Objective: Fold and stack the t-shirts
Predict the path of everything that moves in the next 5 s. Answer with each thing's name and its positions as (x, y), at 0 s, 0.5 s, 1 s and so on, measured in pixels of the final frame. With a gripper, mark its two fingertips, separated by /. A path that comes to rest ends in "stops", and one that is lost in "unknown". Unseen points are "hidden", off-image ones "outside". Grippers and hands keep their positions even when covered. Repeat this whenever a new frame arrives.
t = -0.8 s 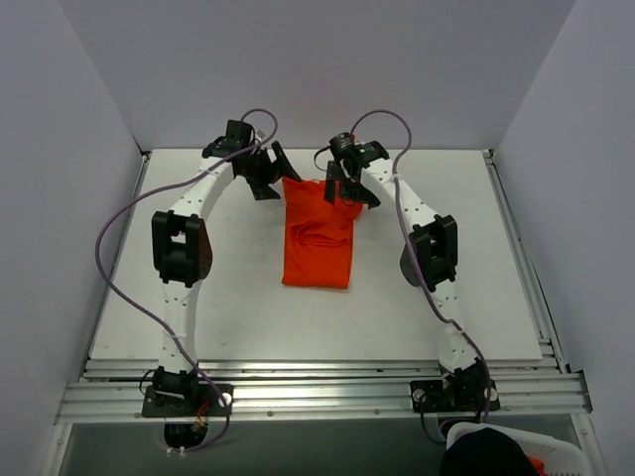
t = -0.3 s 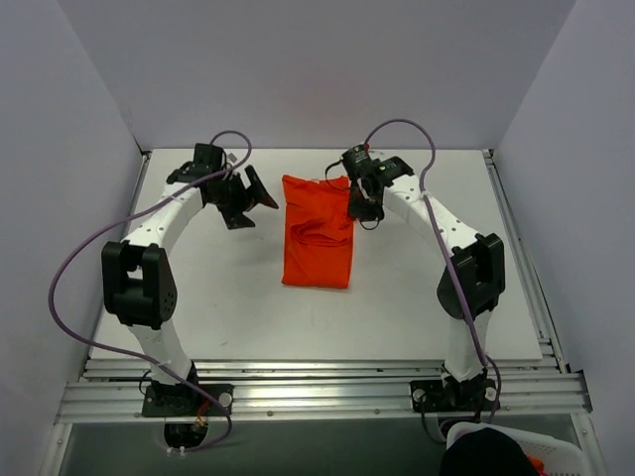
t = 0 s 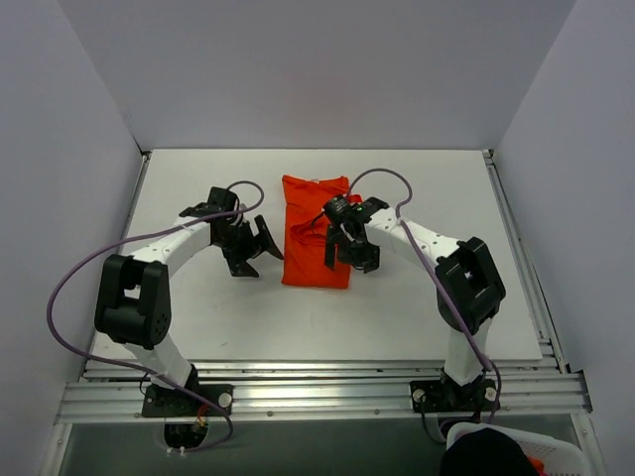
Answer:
red t-shirt: (319, 232) (319, 232) (319, 232) (319, 233) (319, 233) (317, 234) (304, 242) (290, 249) (286, 245) (288, 239) (280, 229)
robot's left gripper: (259, 274)/(282, 257) (265, 278)/(287, 261) (273, 275)/(294, 256) (284, 284)/(303, 268) (285, 273)/(298, 262) (290, 269)/(293, 267) (284, 277)/(284, 277) (278, 285)/(278, 285) (273, 266)/(273, 266) (274, 237)/(274, 237) (259, 218)/(259, 218)
robot's right gripper: (336, 268)/(364, 270) (340, 280)/(370, 286) (339, 282)/(355, 285) (344, 285)/(349, 286) (346, 286)/(348, 286) (346, 286)/(348, 287) (345, 291)/(347, 292) (334, 263)/(336, 264) (319, 233)/(321, 233) (316, 208)/(318, 208) (293, 196)/(295, 196)

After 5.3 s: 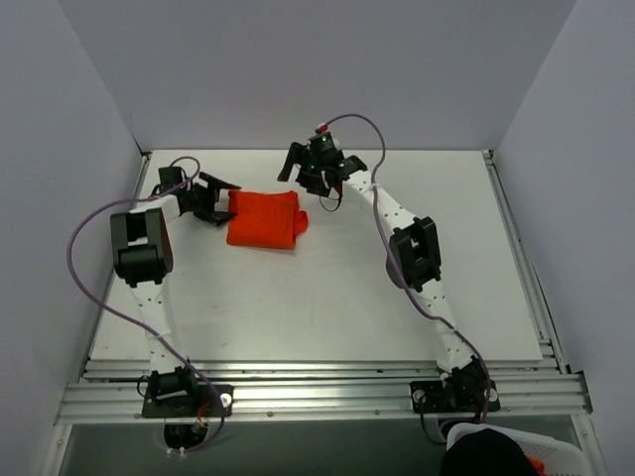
red t-shirt: (265, 219) (265, 218) (265, 217) (265, 218) (267, 219) (268, 220) (273, 222) (280, 224) (232, 210) (177, 190) (180, 188)
robot's left gripper: (237, 213)/(240, 187) (222, 197)/(223, 172) (208, 197)/(221, 176) (228, 205)/(239, 186) (240, 212)/(247, 193) (240, 205)/(240, 186) (253, 213)/(259, 197) (265, 214)/(265, 214) (204, 180)/(204, 180) (143, 189)/(153, 168) (138, 185)/(150, 162)
robot's right gripper: (279, 179)/(307, 190) (309, 185)/(340, 195) (332, 198)/(365, 209) (361, 210)/(397, 224) (374, 223)/(409, 240) (374, 226)/(409, 243) (372, 230)/(407, 248) (372, 231)/(407, 248) (370, 231)/(405, 248) (365, 235)/(400, 250) (368, 237)/(404, 250)

